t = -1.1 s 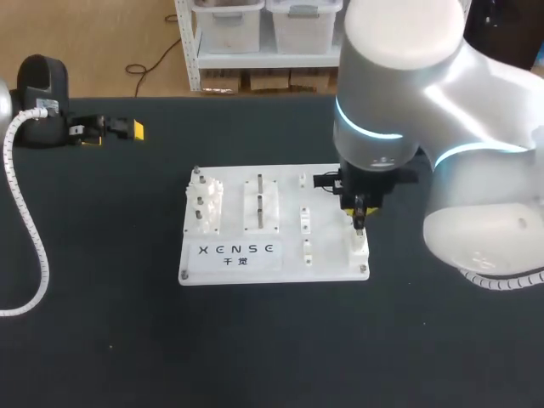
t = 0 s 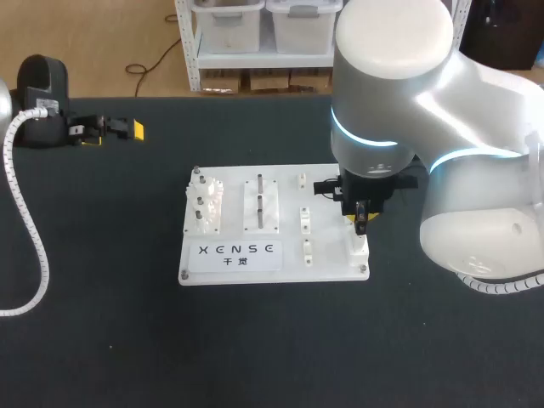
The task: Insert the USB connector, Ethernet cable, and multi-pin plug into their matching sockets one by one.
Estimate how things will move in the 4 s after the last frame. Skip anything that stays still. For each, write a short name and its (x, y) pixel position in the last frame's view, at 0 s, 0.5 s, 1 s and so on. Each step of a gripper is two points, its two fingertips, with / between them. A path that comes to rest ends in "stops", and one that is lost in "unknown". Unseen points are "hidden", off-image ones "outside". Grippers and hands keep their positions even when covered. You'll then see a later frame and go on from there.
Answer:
robot's right gripper: (357, 217)/(367, 216) (357, 218)/(367, 217) (358, 219)/(368, 218) (357, 219)/(367, 218) (358, 220)/(368, 220) (358, 224)/(368, 224) (358, 228)/(368, 227) (358, 228)/(368, 227) (351, 239)/(374, 237)

